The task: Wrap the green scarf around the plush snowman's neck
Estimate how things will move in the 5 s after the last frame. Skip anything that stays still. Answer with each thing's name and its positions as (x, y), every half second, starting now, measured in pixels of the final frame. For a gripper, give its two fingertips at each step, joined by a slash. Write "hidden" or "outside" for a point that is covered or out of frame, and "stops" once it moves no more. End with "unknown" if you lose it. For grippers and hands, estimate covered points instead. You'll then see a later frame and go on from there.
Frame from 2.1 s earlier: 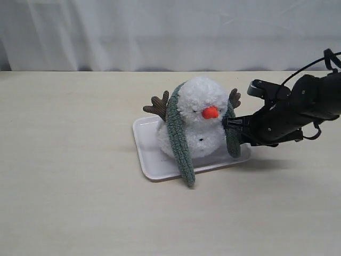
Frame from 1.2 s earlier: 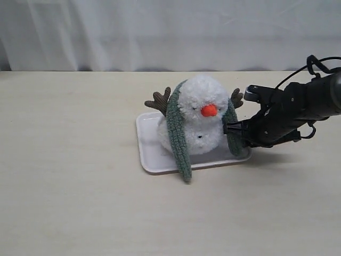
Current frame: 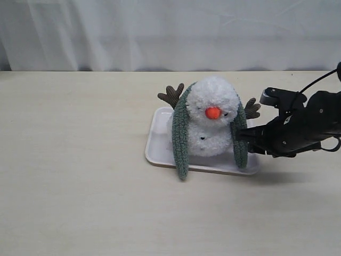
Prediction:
green knitted scarf: (206, 129) (206, 129) (206, 129) (206, 129) (205, 132) (205, 130) (205, 131) (209, 136) (212, 136) stops
white plush snowman: (207, 116) (207, 116) (207, 116) (207, 116) (207, 121) (207, 119) (206, 119) (210, 123) (212, 122) stops
robot's right gripper: (248, 148)/(267, 151) (260, 113)/(265, 113) (259, 69)/(261, 69) (227, 63)/(229, 63) (208, 86)/(210, 85) (205, 77)/(206, 75) (196, 84)/(197, 82) (192, 100)/(193, 99) (193, 99)/(194, 97) (214, 65)/(231, 54) (253, 87)/(273, 83)

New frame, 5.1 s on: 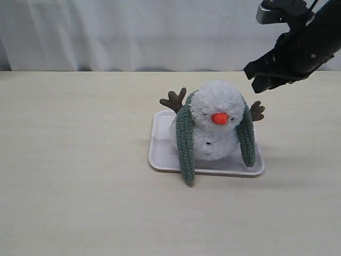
green knitted scarf: (212, 135) (212, 135) (211, 136) (211, 138) (211, 138) (210, 138) (210, 138) (212, 138) (214, 139) (211, 141) (206, 143)
robot's right gripper: (252, 89)/(265, 86) (248, 105)/(250, 104) (242, 101)/(243, 101) (237, 115)/(239, 115) (238, 95)/(250, 94) (243, 134)/(262, 129) (237, 147)/(242, 145) (244, 140)/(246, 140) (261, 152)/(263, 151) (247, 168)/(249, 167) (224, 166)/(226, 166)

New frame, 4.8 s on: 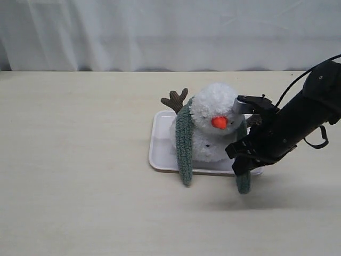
robot's right gripper: (236, 170)/(237, 170) (223, 173)/(224, 173) (217, 171)/(230, 170) (210, 168)/(231, 168) (188, 194)/(210, 186) (176, 176)/(198, 161) (170, 177)/(193, 164) (170, 168)/(194, 157) (167, 163)/(191, 153) (172, 174)/(189, 167) (186, 165)/(188, 164)

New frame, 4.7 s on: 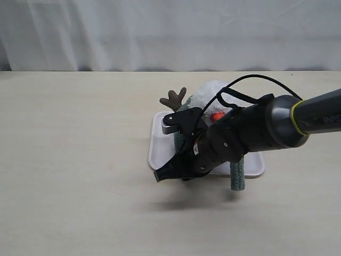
green knitted scarf: (206, 142) (212, 141) (216, 144) (217, 145) (214, 145) stops
robot's right gripper: (177, 172)/(185, 169) (194, 161)/(196, 160) (217, 181)/(219, 180) (216, 182)/(219, 180) (201, 189)/(222, 175) (202, 133)/(205, 132) (190, 91)/(192, 90) (185, 120)/(187, 118) (187, 106)/(189, 105) (227, 125)/(229, 123) (241, 160)/(244, 159)

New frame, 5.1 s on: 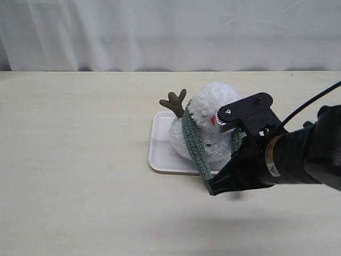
robot's right gripper: (233, 166)/(235, 165) (233, 168)/(262, 159) (231, 170)/(251, 168) (220, 182)/(227, 181) (210, 176)/(212, 176) (211, 184)/(213, 184) (176, 160)/(198, 158) (148, 132)/(158, 128) (177, 110)/(178, 107) (276, 79)/(276, 73) outside

